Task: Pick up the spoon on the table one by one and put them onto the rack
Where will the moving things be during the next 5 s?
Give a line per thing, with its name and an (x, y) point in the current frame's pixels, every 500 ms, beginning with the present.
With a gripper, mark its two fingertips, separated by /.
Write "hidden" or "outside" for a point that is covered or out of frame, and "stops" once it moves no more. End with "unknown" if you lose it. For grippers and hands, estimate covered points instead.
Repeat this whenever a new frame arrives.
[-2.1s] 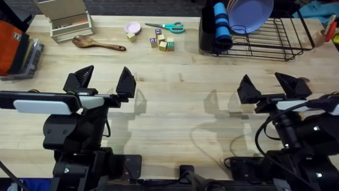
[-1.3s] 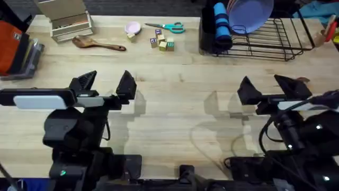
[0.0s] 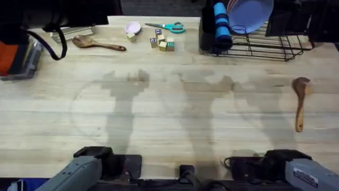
robot's left gripper: (73, 9)/(110, 7) (73, 9)/(110, 7) (66, 16)/(100, 9) (67, 4)/outside (78, 19)/(99, 1) (83, 32)/(95, 11) (94, 46)/(102, 27) (91, 50)/(100, 32) (91, 50)/(100, 32) (93, 55)/(103, 39) (92, 57)/(100, 47)
robot's right gripper: (270, 30)/(306, 30) (269, 29)/(305, 29) (271, 24)/(307, 24) (272, 18)/(309, 19) (272, 18)/(309, 18) (272, 18)/(309, 18) (272, 18)/(309, 18) (272, 18)/(309, 18) (272, 18)/(309, 18) (268, 21)/(303, 21) (267, 21)/(303, 21)

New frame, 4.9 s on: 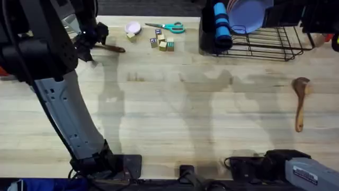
wooden spoon: (96, 45) (94, 50) (94, 51) (94, 56) (97, 58) (112, 44) (145, 24) (181, 2) hidden hidden (212, 3)
robot's left gripper: (91, 59)/(102, 45) (94, 54)/(97, 50) (95, 52)/(95, 52) (95, 57)/(95, 57) (99, 61)/(99, 61) (109, 43)/(109, 43) (142, 15)/(142, 15) outside outside outside outside

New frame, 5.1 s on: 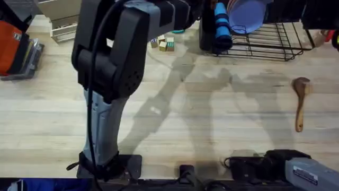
wooden spoon: (212, 3) (210, 5) (209, 8) (207, 10) stops
robot's left gripper: outside outside (211, 5)/(212, 5) (200, 0)/(217, 5) outside (179, 11)/(202, 22) (172, 18)/(195, 30) (142, 11)/(168, 21) (127, 23)/(154, 36) (123, 24)/(151, 38) (123, 25)/(151, 40)
robot's right gripper: (269, 16)/(304, 17) (269, 16)/(304, 17) (269, 17)/(304, 17) (268, 17)/(304, 17) (268, 17)/(304, 17) (269, 16)/(304, 17) (269, 16)/(304, 17) (268, 16)/(304, 17) (266, 29)/(300, 29) (263, 47)/(297, 47) (284, 52)/(326, 53)

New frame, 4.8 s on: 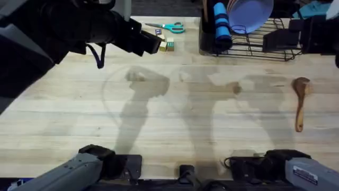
wooden spoon: (301, 102) (301, 102) (301, 102) (301, 102) (301, 102) (301, 102) (301, 102) (301, 101) (308, 97) (319, 79) (306, 40)
robot's right gripper: (268, 48)/(304, 48) (311, 57)/outside outside (325, 81)/outside (305, 90)/(336, 106) (290, 95)/(316, 109) (288, 93)/(313, 107) (301, 98)/(302, 98) (303, 101)/(303, 101) (336, 79)/(336, 79) (315, 27)/(316, 27)

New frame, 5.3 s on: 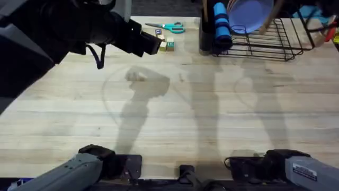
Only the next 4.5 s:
wooden spoon: (278, 7) (249, 4) (223, 2) (216, 8) (216, 12) (215, 15) (214, 17) stops
robot's right gripper: outside outside outside outside (217, 3)/(217, 3) (216, 15)/(216, 15) (212, 18)/(219, 17) (211, 19)/(223, 18) (218, 31)/(236, 28) (225, 34)/(253, 30)

